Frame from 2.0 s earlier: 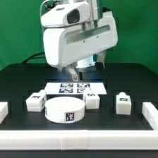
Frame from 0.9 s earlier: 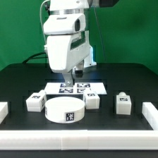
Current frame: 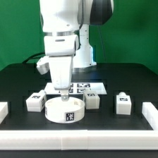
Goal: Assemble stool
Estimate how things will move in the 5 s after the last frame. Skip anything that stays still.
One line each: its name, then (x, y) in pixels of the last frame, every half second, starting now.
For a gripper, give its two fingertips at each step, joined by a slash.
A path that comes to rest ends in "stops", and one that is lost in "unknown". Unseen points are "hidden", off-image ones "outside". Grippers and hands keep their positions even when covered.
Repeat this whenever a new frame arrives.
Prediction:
round white stool seat: (65, 110) (65, 110) (65, 109) (72, 112) (84, 117) (96, 123) (119, 125) (131, 125) (131, 124) stops
gripper: (65, 99)/(66, 90) (65, 106)/(66, 96) (65, 106)/(66, 99) (65, 105)/(66, 100) (71, 111)/(71, 105) (90, 118)/(90, 112) (116, 120)/(117, 115) (131, 121)/(132, 115) (131, 122)/(133, 114) (128, 110)/(131, 99) (122, 95)/(129, 86)

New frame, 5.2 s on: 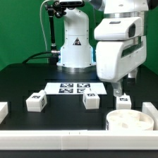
gripper: (122, 95)/(129, 86) (106, 97)/(128, 91) (107, 96)/(134, 92) (106, 95)/(133, 95) (108, 99)/(135, 98) (106, 98)/(132, 98) (110, 98)/(136, 98) (109, 100)/(134, 99) (110, 105)/(136, 105) (115, 109)/(132, 108) (117, 106)/(130, 105)

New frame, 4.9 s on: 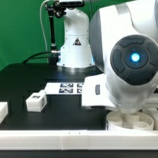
white stool leg: hidden (126, 81) (129, 85) (131, 87) (133, 88) (135, 89) (140, 93) (144, 93) (144, 95) (144, 102) (144, 106)
gripper: (117, 108)/(130, 107) (118, 88)/(132, 86) (120, 89)/(135, 87) (123, 82)/(139, 78) (124, 88)/(141, 85) (126, 82)/(144, 79) (128, 82)/(146, 80) (134, 80)/(152, 78) (136, 81)/(153, 80) (135, 89)/(151, 87) (135, 95)/(151, 93)

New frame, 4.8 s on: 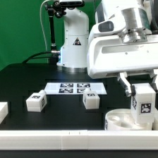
gripper: (135, 93)/(151, 91) (136, 95)/(152, 93) (136, 96)/(154, 94) (130, 90)/outside (129, 80)/outside (132, 85)/outside (129, 84)/outside (130, 85)/outside (129, 93)/outside (129, 97)/outside (135, 98)/(153, 98)

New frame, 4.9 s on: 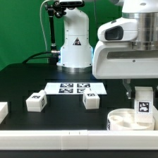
white stool leg: (144, 108) (145, 108) (147, 108) (149, 108) (151, 109) stops
gripper: (135, 98)/(153, 98) (136, 97)/(153, 98) (139, 97)/(155, 100) (143, 97)/(153, 101) (148, 96)/(155, 102) (150, 95)/(147, 101) (156, 94)/(151, 101) outside/(154, 97) (152, 87)/outside (150, 86)/outside (149, 90)/outside

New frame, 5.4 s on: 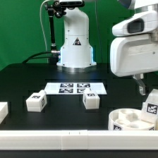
white stool leg: (152, 108) (152, 109) (152, 109) (152, 109) (151, 109) (150, 110) (150, 110) (148, 110) (147, 109) (146, 109) (145, 110)
gripper: (148, 92)/outside (147, 96)/outside (147, 102)/(157, 94) (148, 101)/(154, 97) (146, 100)/(155, 97) (142, 100)/(157, 99) (141, 100)/outside (145, 98)/outside (149, 98)/(157, 101) (151, 99)/(154, 103) (150, 89)/outside

